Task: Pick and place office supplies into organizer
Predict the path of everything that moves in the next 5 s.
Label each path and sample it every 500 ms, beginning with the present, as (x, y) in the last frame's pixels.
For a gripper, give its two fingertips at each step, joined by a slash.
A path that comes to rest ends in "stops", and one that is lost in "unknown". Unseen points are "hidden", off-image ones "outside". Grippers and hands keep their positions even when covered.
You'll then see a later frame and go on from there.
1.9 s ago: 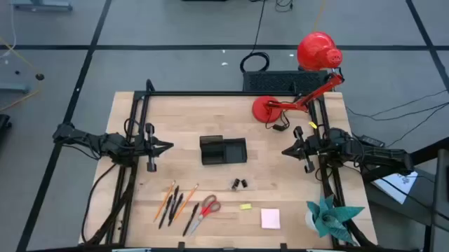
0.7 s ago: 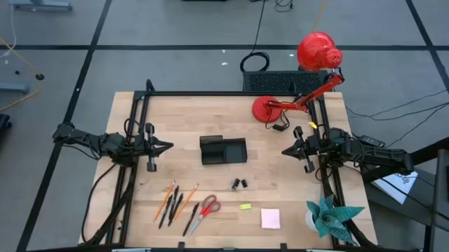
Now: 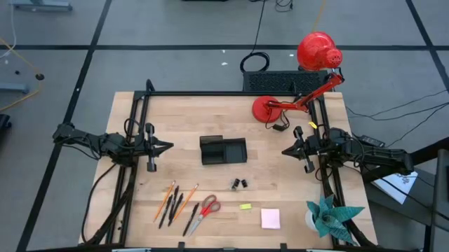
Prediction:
robot's right gripper: (283, 152)/(283, 152) (283, 152)/(283, 152) (283, 152)/(283, 152) (283, 152)/(283, 152) (283, 152)/(283, 152) (283, 152)/(283, 152) (283, 152)/(283, 152) (284, 153)/(283, 152) (282, 160)/(281, 159) (275, 166)/(272, 159) (255, 176)/(252, 166)

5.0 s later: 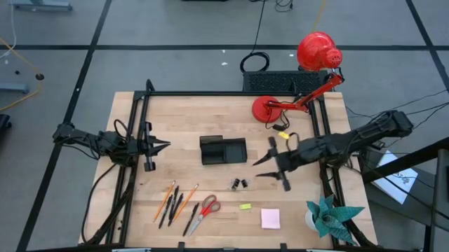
pink sticky note pad: (270, 218) (270, 218) hidden hidden hidden (270, 218) (270, 218) (271, 218) (269, 216) (263, 209) (258, 203)
robot's right gripper: (255, 176)/(252, 166) (253, 205)/(250, 193) (264, 228)/(264, 215) (270, 222)/(272, 210) (259, 234)/(260, 222) (272, 239)/(273, 227) (275, 232)/(275, 221) (276, 228)/(276, 217) (277, 221)/(277, 213) (272, 214)/(272, 214) (266, 209)/(266, 209)

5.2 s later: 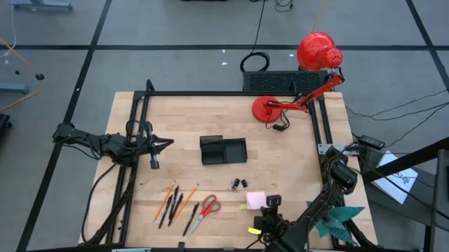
pink sticky note pad: (256, 200) (249, 182) (239, 159) (236, 149) (234, 148) (234, 151) stops
robot's right gripper: (262, 206)/(262, 206) (254, 188)/(254, 188) (242, 164)/(242, 164) (241, 156)/(241, 156) (240, 151)/(240, 151) (238, 154)/(238, 154) (238, 156)/(238, 156) (237, 160)/(238, 157) (226, 163)/(226, 160) (241, 163)/(241, 163) (264, 157)/(264, 157)

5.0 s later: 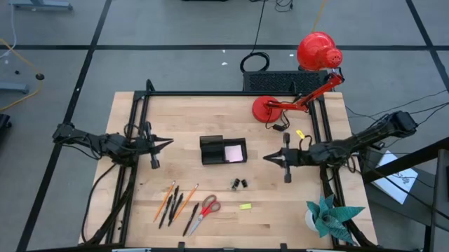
black pen: (166, 211) (166, 211) (166, 211) (166, 211) (166, 211) (166, 211) (166, 211) (166, 211) (166, 211) (163, 209) (154, 201)
black pen: (174, 202) (174, 202) (174, 202) (174, 202) (174, 202) (174, 202) (174, 202) (174, 202) (174, 202) (173, 200) (168, 194)
black pen: (175, 209) (175, 209) (175, 209) (175, 209) (175, 209) (175, 209) (175, 209) (175, 209) (175, 209) (174, 207) (168, 198)
robot's left gripper: (174, 139)/(174, 141) (179, 143)/(179, 144) (193, 157)/(193, 158) (191, 183)/(191, 185) (191, 187)/(193, 192) (190, 182)/(195, 190) (189, 188)/(193, 195) (193, 188)/(197, 195) (193, 185)/(197, 193) (194, 188)/(196, 191) (197, 190)/(197, 191)

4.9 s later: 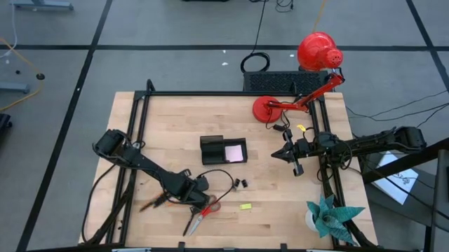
orange pencil: (186, 198) hidden hidden hidden hidden hidden hidden hidden (216, 144) stops
robot's left gripper: (197, 190)/(197, 191) (211, 192)/(211, 193) (224, 178)/(224, 178) (238, 148)/(238, 148) (235, 138)/(235, 138) (227, 136)/(227, 136) (226, 136)/(227, 138) (225, 135)/(227, 141) (206, 142)/(207, 150) (172, 165)/(175, 172) (167, 175)/(170, 181)

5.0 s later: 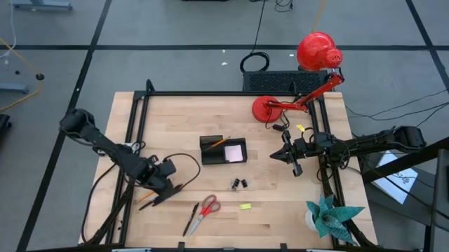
orange pencil: (156, 190) (156, 190) (155, 190) (155, 189) (161, 183) (169, 170) (170, 166) (170, 165) stops
robot's left gripper: (167, 175)/(170, 181) (163, 179)/(166, 185) (163, 180)/(165, 185) (166, 182)/(166, 182) (179, 179)/(179, 179) (186, 170)/(186, 171) (181, 155)/(183, 161) (176, 154)/(179, 163) (178, 153)/(180, 162) (179, 154)/(181, 162) (182, 156)/(183, 157)

